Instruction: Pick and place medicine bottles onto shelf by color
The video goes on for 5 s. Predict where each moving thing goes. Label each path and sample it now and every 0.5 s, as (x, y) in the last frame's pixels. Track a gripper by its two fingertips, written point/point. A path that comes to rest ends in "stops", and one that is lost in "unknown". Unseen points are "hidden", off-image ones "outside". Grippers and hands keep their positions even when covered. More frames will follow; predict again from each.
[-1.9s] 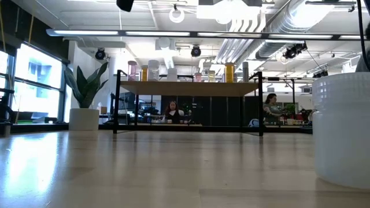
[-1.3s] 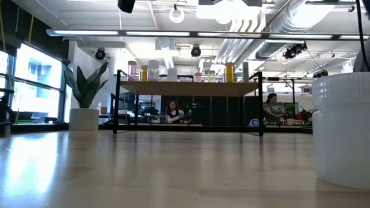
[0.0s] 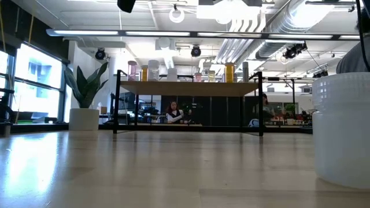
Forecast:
pink pill bottle: hidden hidden hidden hidden hidden hidden hidden hidden (191, 19) (194, 22) (197, 24)
robot's left gripper: outside outside outside/(163, 1) (166, 17)/(172, 17) (176, 29)/(180, 24) (170, 21)/(173, 15) (156, 8)/(160, 2) (150, 10)/(154, 6) (150, 12)/(154, 8) (145, 11)/(149, 7) (140, 7)/(145, 3)
robot's right gripper: outside outside outside outside outside outside outside (188, 4)/(191, 7) (186, 18)/(190, 20) (191, 13)/(194, 15) (199, 20)/(202, 22)

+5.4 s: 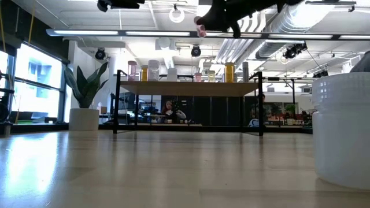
pink pill bottle: (200, 27) (197, 24) (180, 35) (176, 51) (177, 68) (179, 71) stops
robot's left gripper: (140, 7)/(145, 3) (140, 7)/(145, 3) (136, 9)/(141, 8) (130, 16)/(136, 17) (130, 16)/(135, 18) (130, 16)/(135, 18) (130, 16)/(135, 18) (130, 16)/(135, 18) (130, 16)/(135, 18) (131, 22)/(136, 23) (130, 29)/(133, 29)
robot's right gripper: (197, 23)/(200, 27) (197, 20)/(200, 24) (179, 30)/(184, 33) (168, 52)/(174, 54) (174, 65)/(180, 66) (177, 71)/(182, 72) (176, 72)/(182, 73) (175, 74)/(183, 75) (173, 71)/(182, 72) (178, 58)/(187, 61) (209, 44)/(217, 50)

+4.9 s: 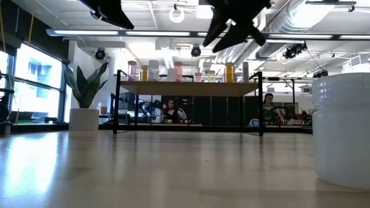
large labelled white bottle: hidden hidden hidden hidden hidden hidden hidden hidden (304, 82) (250, 61) (211, 37)
robot's left gripper: (130, 28)/(134, 29) (126, 29)/(130, 30) (125, 29)/(130, 30) (125, 29)/(130, 30) (125, 29)/(130, 30) (125, 29)/(130, 30) (125, 29)/(130, 30) (125, 29)/(130, 30) (125, 29)/(130, 30) (126, 29)/(131, 30) (123, 34)/(127, 35)
robot's right gripper: (203, 46)/(211, 51) (256, 43)/(261, 51) (346, 37)/(344, 48) outside outside outside outside outside outside (245, 47)/(250, 59) (212, 24)/(216, 32)

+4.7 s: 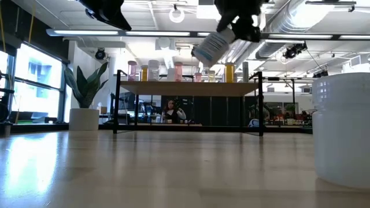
large labelled white bottle: (214, 47) (209, 30) (208, 25) (210, 41) (207, 56) (209, 64) (209, 68) (208, 69) (203, 69) stops
robot's left gripper: (126, 29)/(131, 30) (122, 36)/(125, 38) (123, 37)/(127, 38) (121, 38)/(125, 39) (122, 38)/(126, 39) (122, 38)/(126, 39) (122, 38)/(126, 39) (122, 38)/(126, 39) (123, 38)/(126, 39) (123, 38)/(126, 39) (117, 48)/(119, 46)
robot's right gripper: (221, 35)/(225, 45) (212, 21)/(217, 28) (206, 9)/(211, 15) (211, 33)/(216, 38) (209, 47)/(212, 51) (212, 54)/(214, 57) (211, 61)/(213, 63) (210, 60)/(213, 64) (208, 61)/(212, 64) (212, 46)/(216, 50) (210, 23)/(211, 32)

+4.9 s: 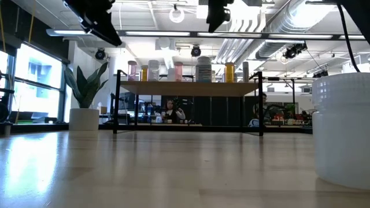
plain white pill bottle: (350, 131) (350, 131) (350, 131) (350, 131) (350, 131) (350, 131) (345, 131) (292, 82) (239, 63) (186, 50) (179, 51)
robot's left gripper: (119, 45)/(122, 44) (105, 50)/(105, 45) (88, 39)/(82, 30) (73, 28)/(64, 15) (66, 23)/(54, 8) (63, 21)/(51, 6) (65, 21)/(54, 6) (66, 22)/(54, 7) (72, 23)/(62, 10) (95, 35)/(92, 30) (104, 47)/(107, 48)
robot's right gripper: (209, 25)/(211, 34) (224, 29)/(222, 41) (257, 20)/(251, 38) outside/(282, 11) outside/(308, 23) (366, 73)/(323, 87) (340, 95)/(319, 100) (316, 70)/(306, 82) (194, 5)/(201, 19) (186, 37)/(191, 43) (176, 46)/(180, 51)

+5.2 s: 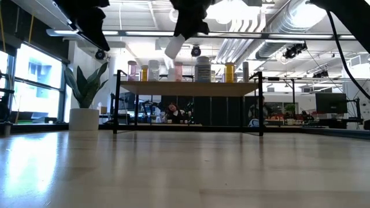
plain white pill bottle: (175, 46) (201, 36) (229, 55) (231, 62) (232, 70) (233, 74) stops
robot's left gripper: (105, 50)/(108, 51) (113, 47)/(118, 47) (117, 45)/(123, 45) (119, 49)/(124, 50) (121, 55)/(126, 56) (121, 55)/(126, 56) (124, 55)/(128, 55) (113, 44)/(116, 40) (101, 48)/(102, 40) (102, 56)/(100, 47) (101, 68)/(98, 60)
robot's right gripper: (176, 38)/(179, 43) (200, 28)/(203, 31) (227, 47)/(230, 49) (235, 64)/(238, 66) (232, 70)/(234, 71) (230, 72)/(233, 74) (229, 72)/(234, 75) (224, 57)/(231, 61) (209, 18)/(216, 26) outside outside

